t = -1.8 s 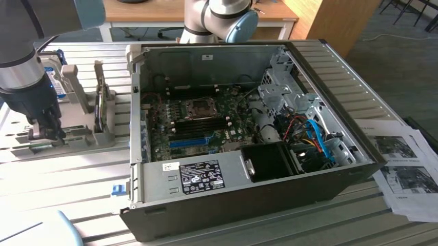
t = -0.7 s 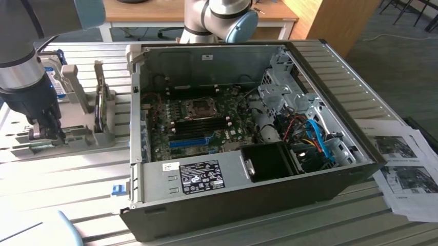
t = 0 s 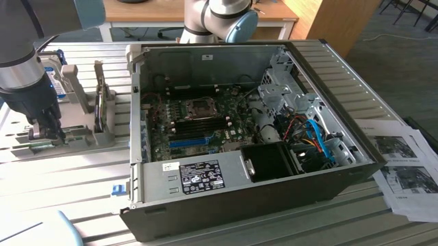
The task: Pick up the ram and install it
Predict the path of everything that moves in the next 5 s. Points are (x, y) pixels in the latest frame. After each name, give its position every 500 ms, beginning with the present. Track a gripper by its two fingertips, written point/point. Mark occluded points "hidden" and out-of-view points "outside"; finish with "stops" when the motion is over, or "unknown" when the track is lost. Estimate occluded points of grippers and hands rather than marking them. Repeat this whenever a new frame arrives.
green RAM stick: (49, 143) (49, 143) (49, 143) (49, 143) (49, 143) (49, 142) (48, 141) (47, 140) (45, 138) (44, 137) (42, 135)
black robot gripper: (58, 143)/(60, 141) (58, 143)/(60, 141) (58, 143)/(60, 141) (58, 143)/(60, 140) (58, 142)/(59, 140) (58, 141)/(59, 139) (57, 140)/(58, 137) (56, 139)/(57, 136) (54, 138)/(56, 135) (53, 136)/(54, 133) (51, 134)/(53, 131)

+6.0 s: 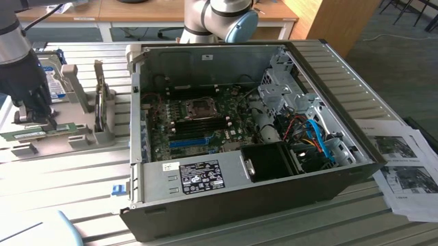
green RAM stick: (39, 132) (37, 130) (36, 128) (34, 126) (33, 124) (31, 121) (29, 118) (27, 115) (24, 112) (22, 109) (20, 106)
black robot gripper: (49, 130)/(50, 127) (47, 128)/(49, 125) (46, 126)/(47, 123) (44, 124)/(46, 121) (43, 122)/(44, 119) (41, 119)/(42, 116) (38, 116)/(40, 113) (37, 113)/(38, 110) (35, 110)/(36, 107) (33, 107)/(34, 105) (31, 104)/(32, 102)

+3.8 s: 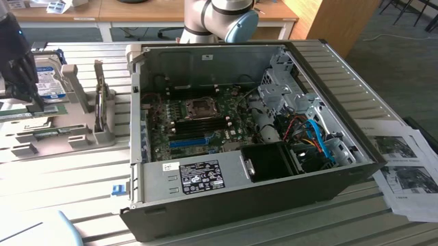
green RAM stick: (25, 113) (23, 110) (21, 107) (19, 104) (17, 101) (14, 97) (12, 94) (10, 91) (8, 88) (5, 85) (4, 83)
black robot gripper: (36, 111)/(37, 109) (34, 108)/(35, 106) (31, 106)/(33, 103) (29, 103)/(31, 100) (27, 99)/(28, 96) (24, 96)/(26, 93) (22, 92)/(23, 90) (19, 89)/(21, 86) (17, 85)/(19, 83) (15, 82)/(16, 79) (13, 80)/(14, 77)

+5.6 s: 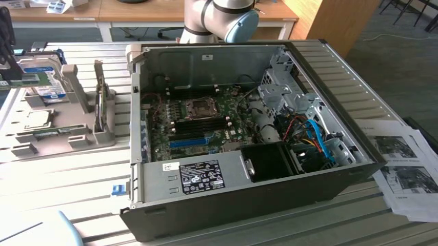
green RAM stick: (4, 83) (10, 82) (18, 81) (29, 80) (41, 80) (52, 79) (63, 78) (72, 78) (81, 77) (90, 77) (99, 77)
black robot gripper: (13, 80)/(14, 77) (19, 80)/(20, 77) (28, 79)/(29, 76) (40, 78)/(41, 76) (53, 78)/(54, 75) (65, 77)/(66, 74) (76, 76)/(78, 74) (85, 76)/(86, 73) (94, 75)/(95, 73) (103, 75)/(104, 72) (112, 74)/(113, 72)

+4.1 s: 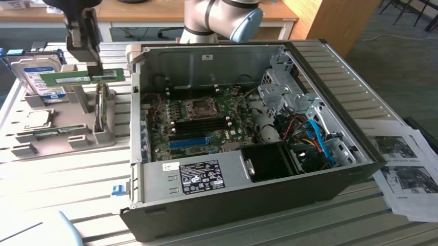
green RAM stick: (83, 77) (92, 77) (101, 77) (110, 76) (119, 76) (128, 75) (137, 75) (145, 74) (153, 74) (161, 73) (169, 73)
black robot gripper: (96, 75)/(97, 72) (105, 75)/(106, 72) (113, 74)/(114, 71) (122, 74)/(123, 71) (131, 73)/(132, 70) (140, 73)/(141, 70) (149, 72)/(150, 69) (158, 72)/(158, 69) (166, 71)/(166, 69) (174, 71)/(174, 68) (182, 71)/(182, 68)

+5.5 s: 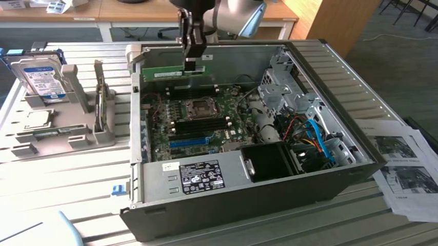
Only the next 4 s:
green RAM stick: (177, 72) (184, 72) (192, 72) (198, 71) (202, 71) (204, 71) (204, 73) stops
black robot gripper: (190, 70)/(190, 68) (198, 70)/(198, 67) (205, 70)/(205, 67) (212, 69)/(212, 67) (216, 69)/(216, 66) (218, 69)/(217, 66) (217, 71)/(217, 68) stops

